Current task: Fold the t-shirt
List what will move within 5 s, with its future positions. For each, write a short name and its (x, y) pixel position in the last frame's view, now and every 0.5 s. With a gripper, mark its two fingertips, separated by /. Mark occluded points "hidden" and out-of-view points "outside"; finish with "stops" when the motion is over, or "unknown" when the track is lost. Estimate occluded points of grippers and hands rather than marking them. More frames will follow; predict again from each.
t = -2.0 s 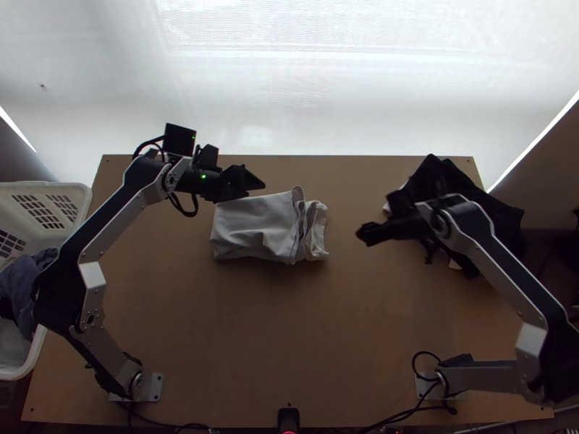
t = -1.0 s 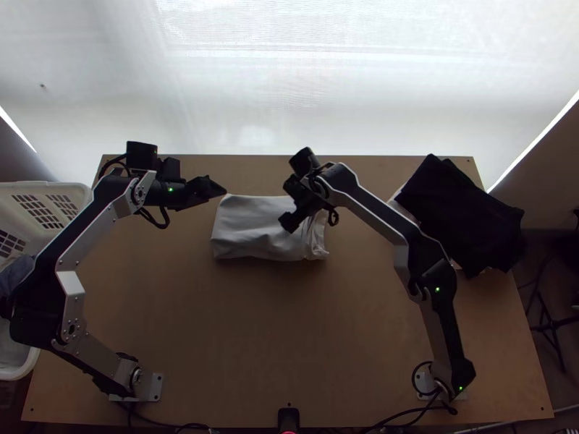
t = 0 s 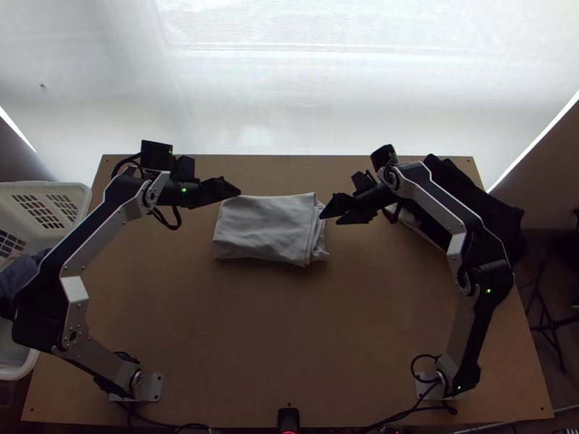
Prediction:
light grey t-shirt: (271, 229) (271, 229) (271, 229) (270, 229) (274, 226) (302, 210) (334, 189) (408, 146) (451, 155) (462, 174) (473, 193)
robot's left gripper: (220, 200)/(240, 194) (222, 199)/(243, 193) (223, 196)/(244, 191) (221, 195)/(242, 190) (216, 194)/(237, 187) (210, 192)/(231, 185) (218, 194)/(239, 188) (222, 199)/(242, 193) (225, 202)/(246, 196) (230, 204)/(252, 199) (230, 197)/(252, 192)
robot's right gripper: (318, 217)/(336, 223) (317, 219)/(332, 230) (313, 221)/(329, 229) (305, 222)/(321, 228) (283, 229)/(299, 232) (309, 206)/(312, 207) (336, 181)/(338, 181) (409, 133)/(412, 133) (458, 140)/(461, 141) (478, 165)/(480, 166) (493, 204)/(494, 205)

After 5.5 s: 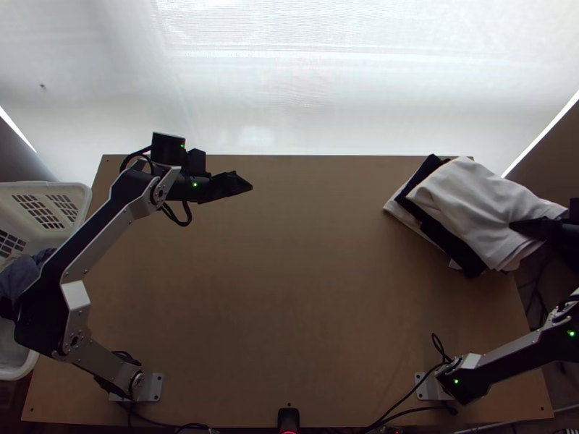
robot's left gripper: (231, 195)/(253, 189) (229, 196)/(251, 190) (222, 196)/(244, 189) (216, 190)/(238, 183) (209, 201)/(231, 193) (204, 199)/(226, 192) (193, 196)/(215, 188) (124, 183)/(152, 176) (89, 247)/(120, 239) (103, 271)/(134, 263) (107, 275)/(137, 267)
robot's right gripper: (508, 224)/(510, 225) (503, 233)/(528, 238) (533, 213)/(573, 219) (515, 171)/(560, 173) (474, 196)/(509, 203) (473, 175)/(510, 183) (426, 171)/(460, 174) (447, 165)/(496, 166) (454, 237)/(503, 238) (432, 260)/(468, 263) (430, 264)/(464, 270)

